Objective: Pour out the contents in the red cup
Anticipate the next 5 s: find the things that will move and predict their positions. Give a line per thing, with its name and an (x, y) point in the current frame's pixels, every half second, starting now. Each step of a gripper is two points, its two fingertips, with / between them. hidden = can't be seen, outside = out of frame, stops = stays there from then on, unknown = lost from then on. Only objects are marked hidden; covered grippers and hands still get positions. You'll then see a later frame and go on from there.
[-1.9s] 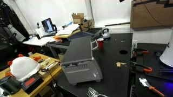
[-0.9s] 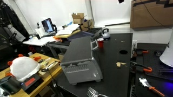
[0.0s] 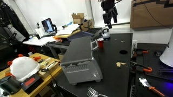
gripper: (115, 23)/(110, 28) (112, 34)/(106, 39) (112, 38)/(105, 42) (112, 37)/(104, 40) (110, 38)/(102, 40) (109, 35)/(101, 36) (108, 34)/(100, 34) (105, 37)/(98, 36) (105, 37)/(98, 36) (104, 38)/(99, 36) (104, 40)/(99, 37)

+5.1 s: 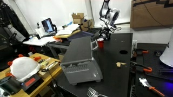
gripper: (105, 40)/(100, 37) (108, 42)/(103, 39) (107, 44)/(102, 40) (107, 44)/(101, 41) (107, 44)/(102, 40) (106, 44)/(101, 40) (105, 44)/(100, 40) (105, 45)/(100, 41) (106, 46)/(101, 43) (106, 47)/(101, 43) (105, 47)/(101, 44)

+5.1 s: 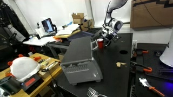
red plastic cup: (100, 43) (100, 43) (100, 43) (100, 43) (101, 42) (104, 40) (108, 35) (108, 35) (108, 33) (110, 31) (111, 30)
small wrapped candies: hidden hidden hidden hidden (101, 40) (104, 38) (107, 35) (107, 34) (108, 34) (110, 32) (111, 31)
gripper: (105, 48)/(101, 44) (104, 48)/(100, 45) (102, 48)/(99, 46) (101, 47)/(99, 46) (102, 46)/(100, 45) (106, 44)/(104, 43) (110, 38)/(108, 38) (110, 36)/(108, 36) (111, 34)/(109, 35) (113, 30)/(110, 31) (114, 27)/(112, 29)

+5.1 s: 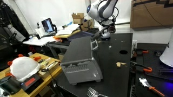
red plastic cup: (112, 30) (114, 31) (114, 31) (114, 30) (114, 29) (114, 32) (114, 34) (113, 38) (108, 40) (105, 41) (105, 40)
small wrapped candies: (112, 31) (114, 36) (113, 40) (112, 45) (111, 50) stops
gripper: (114, 27)/(112, 29) (117, 29)/(114, 31) (118, 31)/(116, 32) (116, 28)/(114, 30) (115, 27)/(114, 29) (115, 29)/(113, 31) (117, 32)/(115, 34) (117, 37)/(115, 37) (112, 42)/(110, 42) (108, 44)/(106, 43) (108, 43)/(106, 43)

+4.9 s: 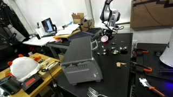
gripper: (108, 43)/(106, 43) (107, 44)/(105, 43) (105, 45)/(104, 44) (106, 44)/(105, 43) (106, 45)/(106, 44) (106, 46)/(104, 44) (109, 45)/(106, 42) (109, 42)/(105, 38) (111, 35)/(106, 32) (114, 32)/(107, 30) (111, 33)/(103, 31)

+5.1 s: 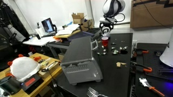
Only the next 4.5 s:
gripper: (109, 32)/(102, 31) (107, 29)/(100, 29) (108, 29)/(100, 30) (111, 31)/(103, 32) (111, 33)/(103, 35) (109, 32)/(102, 34) (108, 34)/(105, 35) (106, 36)/(105, 36) (103, 36)/(103, 36) (104, 37)/(104, 37)

